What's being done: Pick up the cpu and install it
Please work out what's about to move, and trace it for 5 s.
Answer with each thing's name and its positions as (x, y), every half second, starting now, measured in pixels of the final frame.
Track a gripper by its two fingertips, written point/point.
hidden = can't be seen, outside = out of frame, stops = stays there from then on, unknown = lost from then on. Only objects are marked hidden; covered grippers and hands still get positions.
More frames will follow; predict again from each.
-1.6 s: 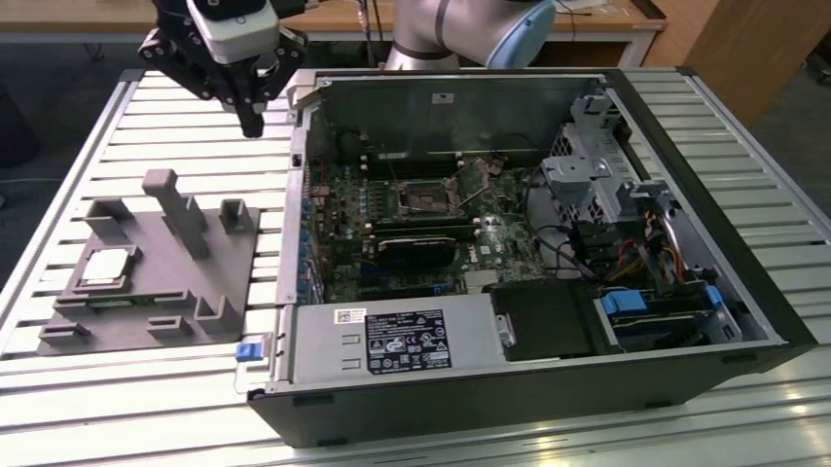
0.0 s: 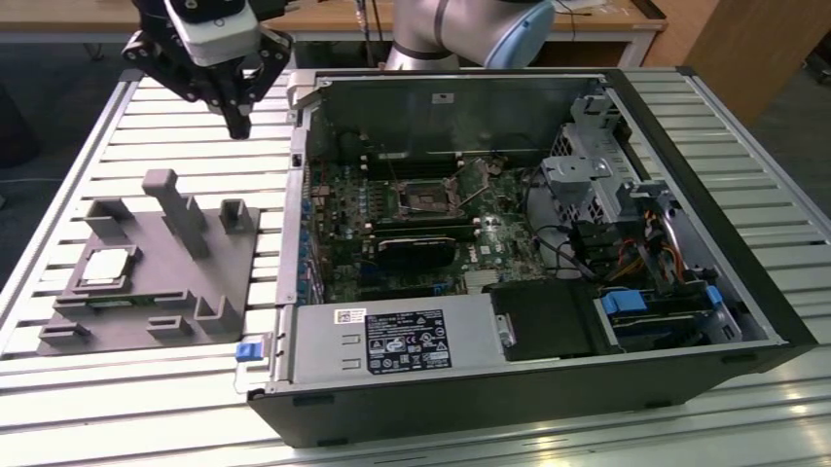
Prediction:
gripper: (250, 178)/(249, 178) (238, 180)/(238, 180) (229, 181)/(228, 181) (223, 182)/(222, 182) (215, 183)/(214, 183) (195, 186)/(195, 186) (173, 189)/(172, 189) (151, 192)/(150, 192) (126, 195)/(125, 195) (101, 199)/(100, 199) (80, 202)/(79, 202)

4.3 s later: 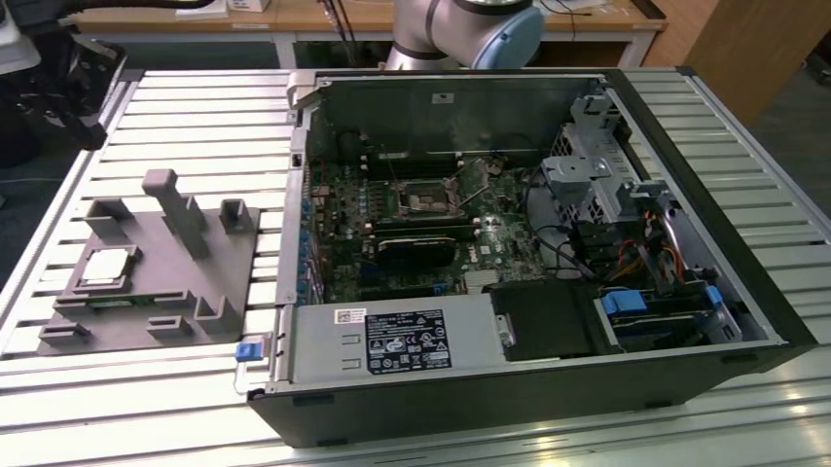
gripper: (111, 197)/(110, 197) (87, 201)/(87, 201) (68, 203)/(67, 203) (50, 206)/(50, 206) (38, 208)/(38, 208) (36, 209)/(35, 209) (37, 211)/(36, 211) (36, 212)/(36, 212) (38, 214)/(38, 214) (43, 222)/(43, 222) (49, 227)/(45, 227)

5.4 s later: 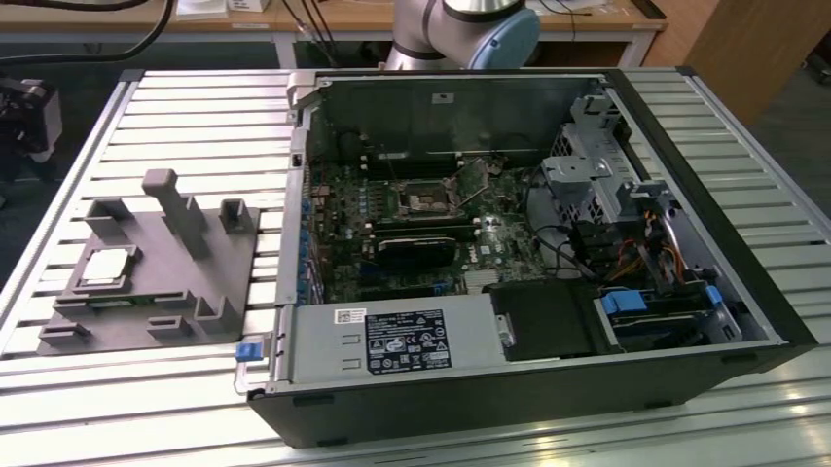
gripper: (60, 229)/(39, 230) (73, 232)/(31, 233) (81, 235)/(30, 237) (83, 237)/(32, 238) (85, 239)/(33, 240) (86, 240)/(35, 242) (88, 242)/(37, 243) stops

